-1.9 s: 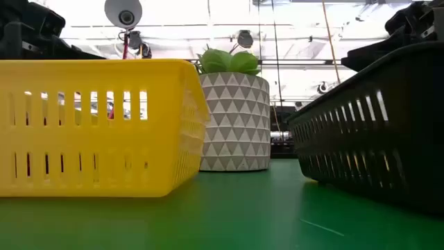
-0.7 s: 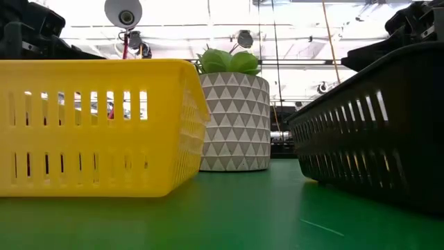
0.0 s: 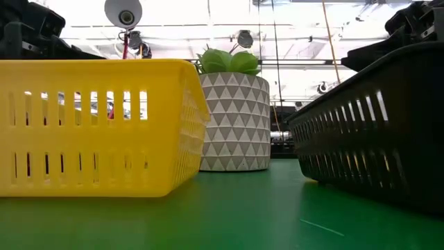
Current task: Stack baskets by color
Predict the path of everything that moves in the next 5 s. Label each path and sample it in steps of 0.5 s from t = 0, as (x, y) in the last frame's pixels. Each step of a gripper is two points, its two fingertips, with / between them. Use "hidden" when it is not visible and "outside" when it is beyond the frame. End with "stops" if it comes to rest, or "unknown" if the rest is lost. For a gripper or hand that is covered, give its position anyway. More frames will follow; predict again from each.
robot's left gripper: (108, 60)/(105, 58) (108, 60)/(105, 58) (108, 60)/(105, 58) (109, 56)/(106, 54) (113, 58)/(107, 49) (114, 80)/(119, 67) (97, 100)/(111, 98) (76, 130)/(93, 133) (81, 142)/(93, 146) (85, 143)/(95, 146) (90, 144)/(99, 145)
robot's right gripper: (351, 61)/(345, 66) (351, 61)/(345, 66) (351, 61)/(345, 66) (351, 54)/(345, 59) (346, 50)/(342, 55) (349, 42)/(340, 53) (349, 41)/(340, 55) (349, 43)/(340, 56) (349, 45)/(340, 57) (349, 46)/(340, 59) (349, 49)/(339, 62)

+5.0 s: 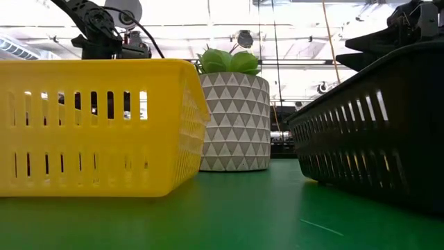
pink plastic basket: hidden hidden hidden hidden (85, 77) (43, 33) hidden hidden hidden hidden hidden
robot's left gripper: (90, 144)/(99, 145) (93, 144)/(103, 145) (93, 144)/(93, 145) (85, 132)/(85, 132) (113, 59)/(113, 59) outside outside outside outside outside outside
robot's right gripper: (349, 49)/(339, 62) (349, 49)/(339, 62) (349, 50)/(339, 63) (348, 49)/(339, 62) (348, 49)/(339, 62) (348, 49)/(339, 63) (348, 52)/(339, 67) (348, 61)/(339, 76) (347, 65)/(339, 80) stops

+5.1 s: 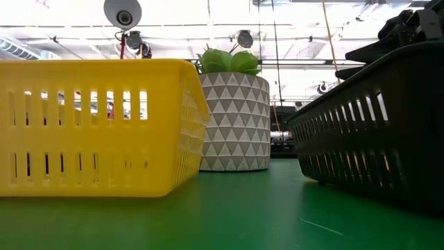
robot's left gripper: outside outside outside outside outside outside outside outside outside outside (6, 100)/(2, 98)

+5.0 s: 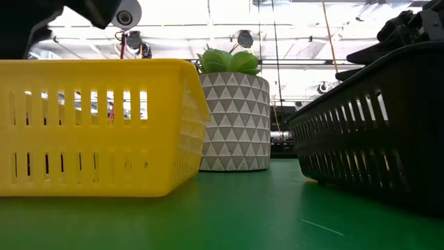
black plastic basket: (83, 149) (83, 149) (83, 149) (89, 149) (89, 149) (89, 149) (89, 149) (89, 149) (92, 142) (122, 35) (183, 28)
robot's left gripper: (6, 100)/(2, 98) (53, 101)/(41, 104) (50, 145)/(36, 150) (68, 101)/(57, 99) (75, 108)/(72, 105) (68, 131)/(67, 129) (65, 122)/(65, 119) (58, 148)/(59, 149) (56, 162)/(56, 163) (114, 41)/(114, 41) outside

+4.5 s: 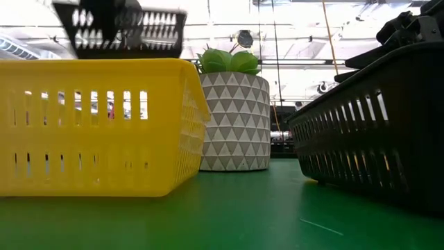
black plastic basket: (122, 35) (183, 28) (243, 21) (304, 14) (326, 22) (356, 43) (368, 57) (380, 99) (380, 111) stops
robot's left gripper: (114, 41)/(114, 41) outside outside (269, 18)/(269, 18) (284, 62)/(284, 62) (302, 77)/(302, 77) (313, 82)/(304, 88) (332, 71)/(304, 90) (308, 84)/(289, 99) (267, 33)/(261, 33) outside
robot's right gripper: (349, 71)/(338, 84) (348, 70)/(338, 83) (341, 43)/(336, 59) (344, 34)/(336, 54) (343, 34)/(336, 54) (342, 35)/(336, 56) (340, 39)/(334, 61) (340, 39)/(334, 60) (339, 42)/(333, 62) (328, 40)/(325, 56) (319, 33)/(317, 48)

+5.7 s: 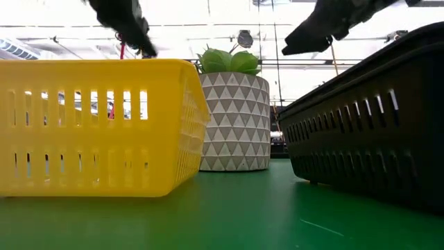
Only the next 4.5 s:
yellow plastic basket: hidden hidden hidden hidden hidden hidden (309, 19) (298, 8) (228, 1) (167, 13)
robot's left gripper: (158, 55)/(154, 49) (163, 81)/(162, 78) (165, 77)/(166, 74) (164, 78)/(164, 75) (161, 81)/(162, 77) (162, 82)/(163, 79) (160, 84)/(162, 82) (159, 85)/(161, 83) (156, 88)/(160, 86) (141, 94)/(144, 94)
robot's right gripper: (286, 34)/(283, 45) (359, 93)/(341, 98) (399, 120)/(372, 120) (406, 108)/(377, 113) (418, 153)/(394, 148) (380, 148)/(380, 148) outside outside outside outside

